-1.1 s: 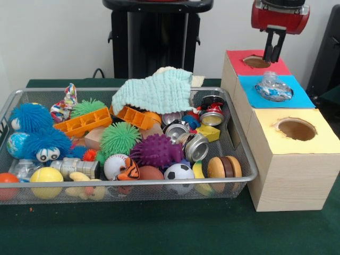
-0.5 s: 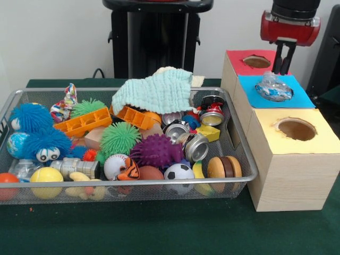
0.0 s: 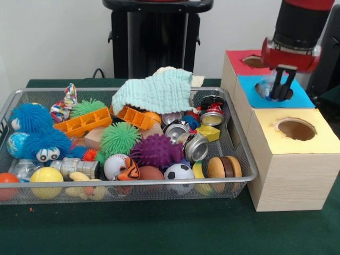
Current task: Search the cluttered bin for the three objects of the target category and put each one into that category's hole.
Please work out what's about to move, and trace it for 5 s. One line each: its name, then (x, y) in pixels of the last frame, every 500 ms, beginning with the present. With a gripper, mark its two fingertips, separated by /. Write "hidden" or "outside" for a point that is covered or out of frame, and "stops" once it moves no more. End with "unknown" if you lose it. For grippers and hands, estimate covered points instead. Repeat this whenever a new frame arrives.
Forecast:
gripper: (277, 96)/(277, 96) (261, 120)/(261, 120) (252, 118)/(252, 118) (262, 87)/(262, 87) (241, 68)/(241, 68) (112, 41)/(112, 41) (78, 48)/(54, 46) (109, 86)/(84, 89) (88, 120)/(61, 123) (53, 129)/(23, 132) (50, 145)/(21, 149)

